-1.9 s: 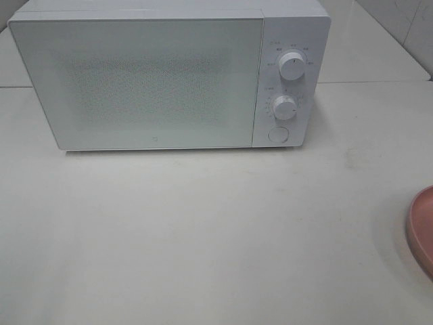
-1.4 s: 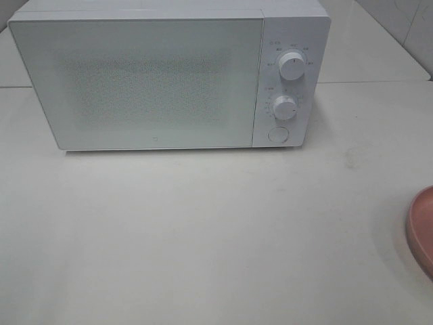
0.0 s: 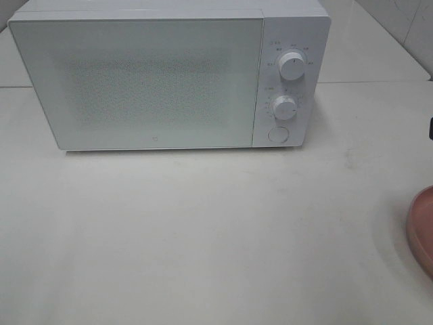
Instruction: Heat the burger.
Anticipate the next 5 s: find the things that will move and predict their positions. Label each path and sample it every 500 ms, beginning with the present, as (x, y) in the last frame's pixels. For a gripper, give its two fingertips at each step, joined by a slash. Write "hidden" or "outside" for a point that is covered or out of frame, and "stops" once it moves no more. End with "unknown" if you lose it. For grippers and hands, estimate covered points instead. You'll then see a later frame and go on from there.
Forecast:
black robot gripper: outside outside outside (410, 130)/(418, 130) (371, 153)/(378, 153) (347, 163)/(353, 163) (342, 156)/(348, 159) (337, 160)/(340, 165) (324, 158)/(325, 163) (304, 150)/(305, 154) (288, 143)/(289, 147)

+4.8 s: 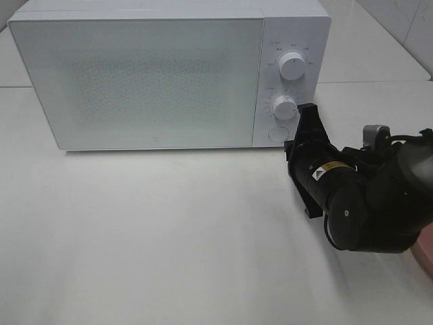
white microwave door: (145, 83) (145, 83) (145, 83) (142, 87) (129, 107) (116, 128) (108, 139) stops
black robot gripper: (292, 145)/(293, 149) (282, 140)/(283, 144) (276, 136)/(277, 140) (275, 133)/(276, 136) (275, 132)/(275, 136) (274, 132)/(275, 136) (275, 131)/(275, 135) (275, 134)/(275, 138) (294, 152)/(306, 152) (324, 174)/(356, 169) (355, 197)/(406, 186)

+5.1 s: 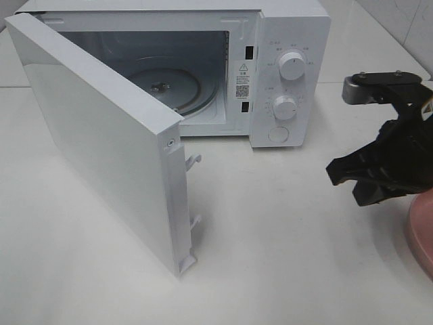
pink plate: (424, 230) (424, 230) (424, 230) (424, 230) (424, 230) (425, 232) (430, 239) (432, 241) hidden hidden hidden
black robot gripper: (361, 202)/(415, 190) (383, 207)/(432, 196) (390, 215)/(432, 205) (387, 237)/(432, 225) (387, 248)/(432, 236) (401, 254)/(432, 243) (420, 255)/(432, 248) (427, 253)/(432, 247) (432, 247)/(432, 240) (432, 237)/(432, 230) (432, 232)/(432, 221)

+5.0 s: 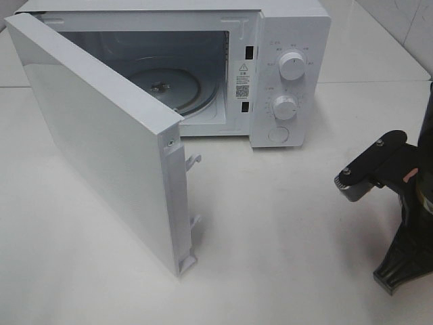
pink plate: hidden (421, 203) (388, 207) (352, 192) (325, 173) (297, 165) (275, 167) (255, 164) (236, 158) (216, 153) (197, 135)
burger: hidden (432, 171) (401, 175) (355, 158) (319, 133) (283, 125) (260, 127) (239, 127) (219, 125) (199, 124) (182, 106)
black robot gripper: (432, 232)/(432, 221) (432, 229)/(432, 217) (421, 220)/(424, 205) (386, 206)/(389, 189) (357, 187)/(360, 170) (334, 176)/(338, 161) (326, 175)/(329, 161) (310, 171)/(314, 157) (290, 165)/(294, 151) (270, 159)/(274, 146) (246, 138)/(250, 125)

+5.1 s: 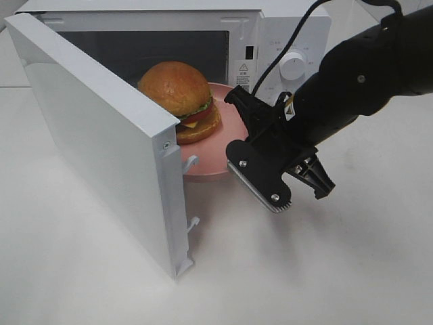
pink plate: (194, 131) (176, 126) (165, 114) (161, 102) (160, 96) (160, 94) (160, 93) stops
burger: (179, 102) (164, 99) (153, 87) (149, 72) (150, 68) stops
black robot gripper: (241, 133)/(245, 121) (221, 126)/(225, 114) (203, 112)/(207, 100) (191, 101)/(195, 89) (187, 98)/(191, 85) (185, 103)/(190, 81) (184, 108)/(189, 77) (193, 117)/(196, 69) (212, 127)/(214, 45) (238, 131)/(247, 29) (279, 160)/(298, 52)

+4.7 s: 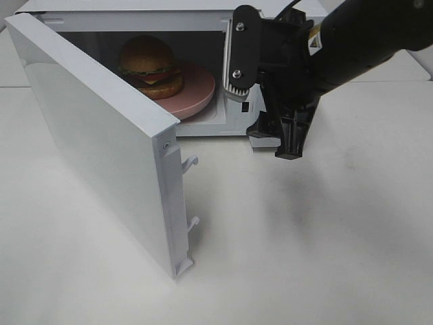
black robot gripper: (249, 133)/(262, 27) (302, 177)/(323, 66) (353, 207)/(379, 85) outside outside outside outside outside outside outside outside

